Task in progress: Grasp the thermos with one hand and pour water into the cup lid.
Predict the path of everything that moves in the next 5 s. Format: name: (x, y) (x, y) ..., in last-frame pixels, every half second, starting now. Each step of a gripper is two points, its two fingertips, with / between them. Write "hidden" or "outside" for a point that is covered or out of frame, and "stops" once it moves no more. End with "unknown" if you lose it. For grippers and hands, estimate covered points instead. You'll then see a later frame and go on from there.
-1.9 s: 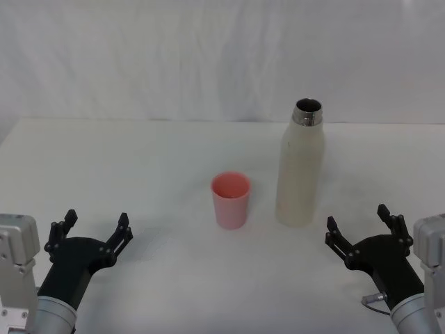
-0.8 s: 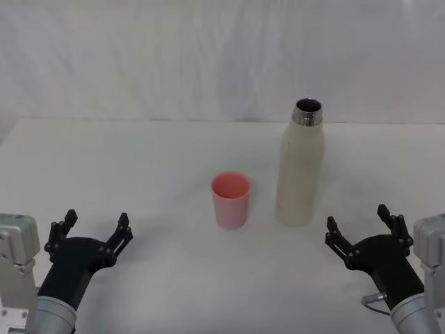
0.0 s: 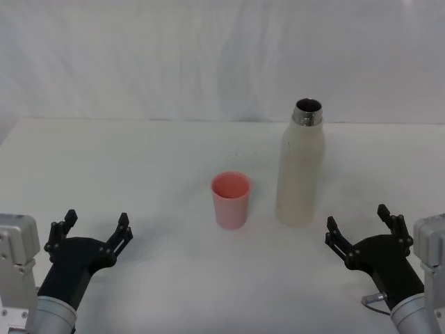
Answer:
robot's right gripper: (333, 220)/(381, 210) (334, 213)/(381, 203) (331, 212)/(376, 202) (323, 210)/(364, 200) (312, 204)/(351, 192) (302, 197)/(340, 183) (296, 190)/(333, 175) (292, 188)/(329, 173) (289, 184)/(325, 169) (287, 181)/(323, 167) (283, 177)/(318, 162)

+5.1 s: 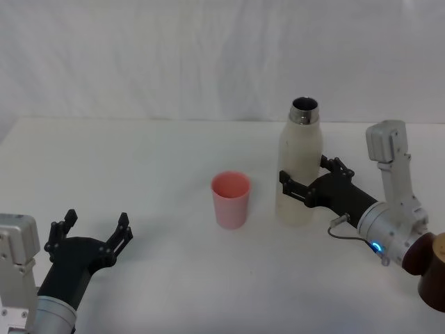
cream thermos with steel neck: (299, 165) (299, 164) (299, 164) (300, 164) (300, 163) (301, 162) (302, 161) (303, 161) (319, 156) (330, 166) (330, 174)
robot's right gripper: (282, 176)/(317, 161) (280, 176)/(315, 161) (282, 175)/(317, 161) (281, 174)/(316, 160) (280, 172)/(315, 159) (281, 171)/(314, 159) (281, 172)/(314, 159) (284, 169)/(318, 156) (299, 167)/(334, 151) (309, 180)/(344, 157) (310, 191)/(343, 163)

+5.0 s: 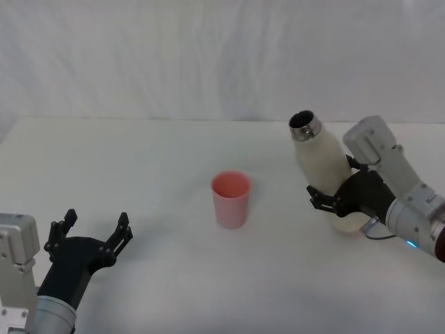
cream thermos with steel neck: (330, 174) (326, 169) (322, 165) (318, 161) (314, 162) (309, 161) (309, 162) (309, 164) stops
robot's right gripper: (310, 191)/(343, 163) (308, 191)/(338, 160) (306, 184)/(333, 151) (306, 180)/(329, 145) (304, 182)/(325, 145) (300, 181)/(320, 144) (301, 184)/(318, 146) (301, 187)/(315, 148) (300, 191)/(312, 151) stops

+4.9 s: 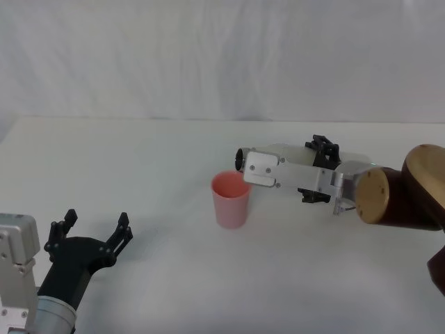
robot's right gripper: (301, 191)/(310, 151) (304, 191)/(311, 151) (306, 191)/(312, 150) (309, 191)/(313, 149) (310, 190)/(313, 149) (309, 187)/(311, 146) stops

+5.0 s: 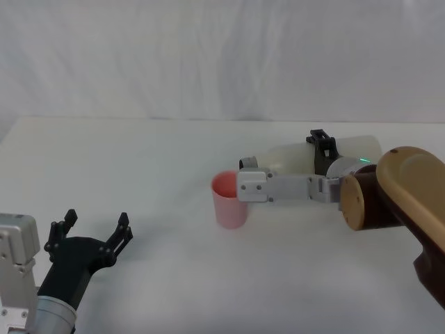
cream thermos with steel neck: (312, 162) (312, 162) (312, 161) (313, 158) (319, 145) (327, 137) (330, 137) (332, 137) (330, 140) (327, 143) (320, 145)
robot's right gripper: (312, 185)/(312, 145) (312, 185)/(311, 144) (311, 185)/(311, 145) (309, 181)/(313, 140) (310, 168)/(328, 129) (313, 154)/(345, 121) (312, 152)/(347, 123) (311, 151)/(348, 130) (308, 155)/(345, 139) (307, 153)/(343, 142) (300, 155)/(334, 144)

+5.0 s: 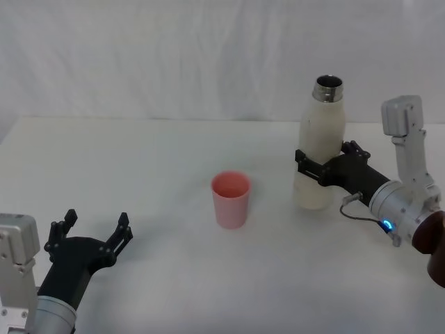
cream thermos with steel neck: (320, 145) (311, 150) (304, 154) (303, 156) (303, 158) (302, 160) (300, 162) stops
robot's right gripper: (300, 155)/(334, 144) (287, 159)/(321, 148) (284, 163)/(318, 151) (283, 166)/(317, 153) (283, 167)/(316, 154) (282, 170)/(315, 157) (280, 172)/(314, 158) stops

